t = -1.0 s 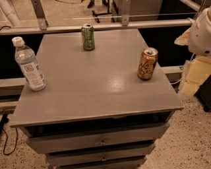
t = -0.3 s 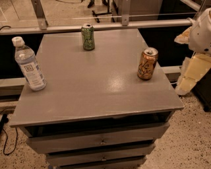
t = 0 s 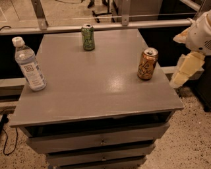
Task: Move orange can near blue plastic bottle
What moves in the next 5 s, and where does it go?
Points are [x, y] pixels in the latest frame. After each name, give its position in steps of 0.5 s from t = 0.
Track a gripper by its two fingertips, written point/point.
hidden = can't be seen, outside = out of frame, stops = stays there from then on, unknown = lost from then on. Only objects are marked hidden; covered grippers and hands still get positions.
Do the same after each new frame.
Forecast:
orange soda can: [147, 64] [147, 64] [147, 64] [147, 64] [147, 64] [149, 61] [153, 53] [153, 46] [146, 46] [127, 48] [104, 53]
robot gripper with yellow fingers: [173, 85]/[174, 39] [164, 77]/[171, 38] [155, 72]/[167, 40] [147, 72]/[158, 45] [139, 73]/[148, 50] [138, 66]/[142, 56] [143, 56]/[146, 47] [144, 49]/[147, 40] [136, 49]/[140, 40] [118, 51]/[121, 42] [95, 56]/[98, 47]

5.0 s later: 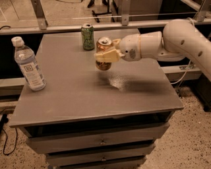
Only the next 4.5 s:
orange soda can: [104, 53] [82, 57] [66, 60] [60, 65] [56, 69] [54, 72] [55, 74] stops
robot gripper with yellow fingers: [95, 56]/[98, 47] [73, 60]/[76, 50] [56, 63]/[60, 54] [50, 69]/[54, 59] [46, 73]/[50, 63] [44, 78]/[49, 63] [43, 86]/[51, 59] [58, 81]/[65, 51] [72, 75]/[78, 43] [100, 64]/[104, 32]

